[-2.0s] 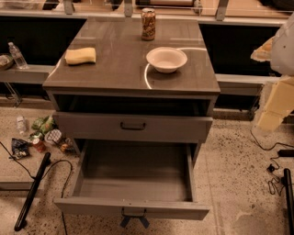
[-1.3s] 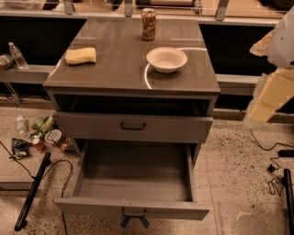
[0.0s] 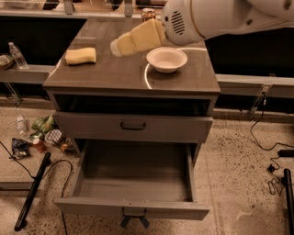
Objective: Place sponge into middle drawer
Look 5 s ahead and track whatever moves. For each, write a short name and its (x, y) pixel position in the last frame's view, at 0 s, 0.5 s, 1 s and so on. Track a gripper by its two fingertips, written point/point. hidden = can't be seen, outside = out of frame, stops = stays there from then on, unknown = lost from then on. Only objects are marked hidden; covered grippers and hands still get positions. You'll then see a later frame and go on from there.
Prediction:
robot gripper: (114, 49)/(158, 24) (110, 49)/(152, 27) (86, 77)/(126, 53) (75, 70)/(109, 50) (69, 65)/(100, 47) (69, 64)/(98, 46) (68, 64)/(95, 44) (67, 62)/(87, 47) (71, 60)/(79, 50) (73, 60)/(76, 51) (77, 54)/(79, 47)

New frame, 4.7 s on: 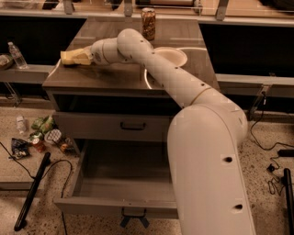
yellow sponge: (75, 57) (81, 51) (94, 56) (110, 74) (123, 106) (130, 130) (130, 153) (127, 155) (128, 163) (127, 171) (129, 176)
robot gripper: (73, 60)/(75, 51) (79, 52)/(81, 45) (92, 55)/(94, 49) (108, 72)/(110, 66) (121, 103)/(122, 97) (129, 126)/(129, 121) (129, 149)/(128, 144) (126, 151)/(126, 145) (127, 158)/(127, 153) (126, 167)/(126, 162) (127, 172)/(127, 167)

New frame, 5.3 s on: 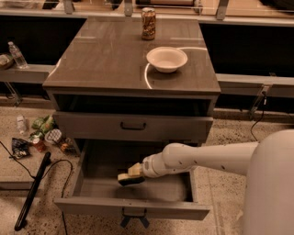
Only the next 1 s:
yellow sponge: (131, 179) (131, 191) (131, 193)
robot gripper: (129, 174)/(129, 169) (128, 171)/(142, 164) (139, 168)/(156, 162)

